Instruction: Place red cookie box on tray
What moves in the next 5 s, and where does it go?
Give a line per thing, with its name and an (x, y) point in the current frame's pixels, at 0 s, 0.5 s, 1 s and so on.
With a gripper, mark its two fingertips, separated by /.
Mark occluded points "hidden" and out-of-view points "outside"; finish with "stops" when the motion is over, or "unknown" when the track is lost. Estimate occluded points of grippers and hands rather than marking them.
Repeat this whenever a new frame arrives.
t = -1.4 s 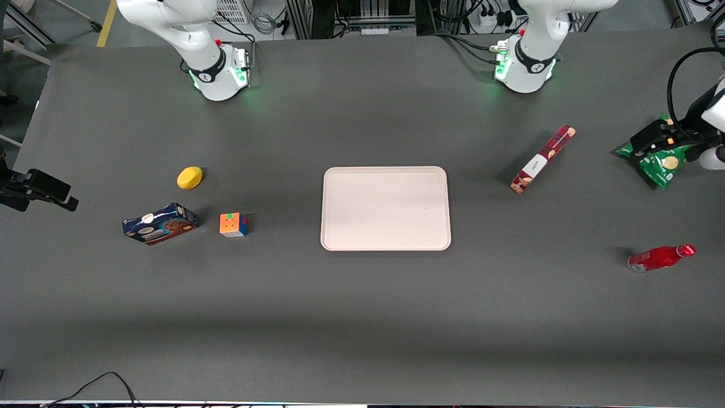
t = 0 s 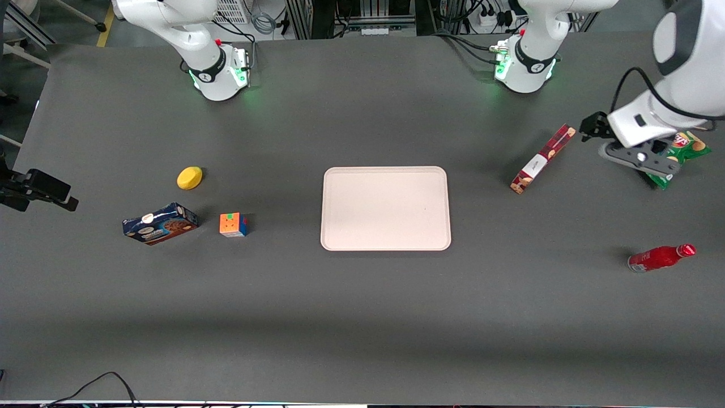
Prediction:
red cookie box: (543, 160) (543, 160) (543, 160) (543, 160) (546, 160) (547, 160) (547, 160) (548, 160) (550, 162) (551, 166) (524, 171)
gripper: (587, 138)/(627, 150) (559, 136)/(594, 149) (548, 135)/(577, 152) (537, 142)/(565, 159) (540, 156)/(566, 172) (540, 156)/(566, 172) (537, 155)/(564, 169) (540, 158)/(558, 168) (545, 162)/(552, 165) (550, 168)/(556, 170) (532, 175)/(539, 177)

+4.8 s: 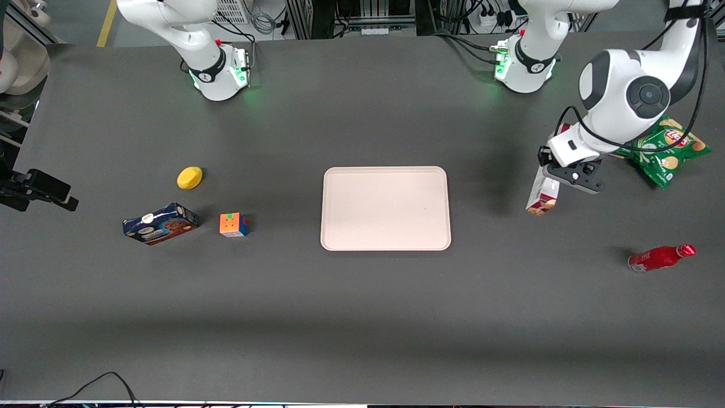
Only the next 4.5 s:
red cookie box: (552, 169) (494, 174) (439, 188) (429, 194) (431, 197) stops
gripper: (546, 172)/(553, 174) (491, 176)/(499, 177) (432, 191)/(439, 192) (425, 198)/(431, 199) (427, 201)/(433, 201) (423, 204)/(441, 205) (421, 217)/(453, 215) (476, 220)/(517, 217) (591, 204)/(642, 206) (628, 176)/(682, 175)

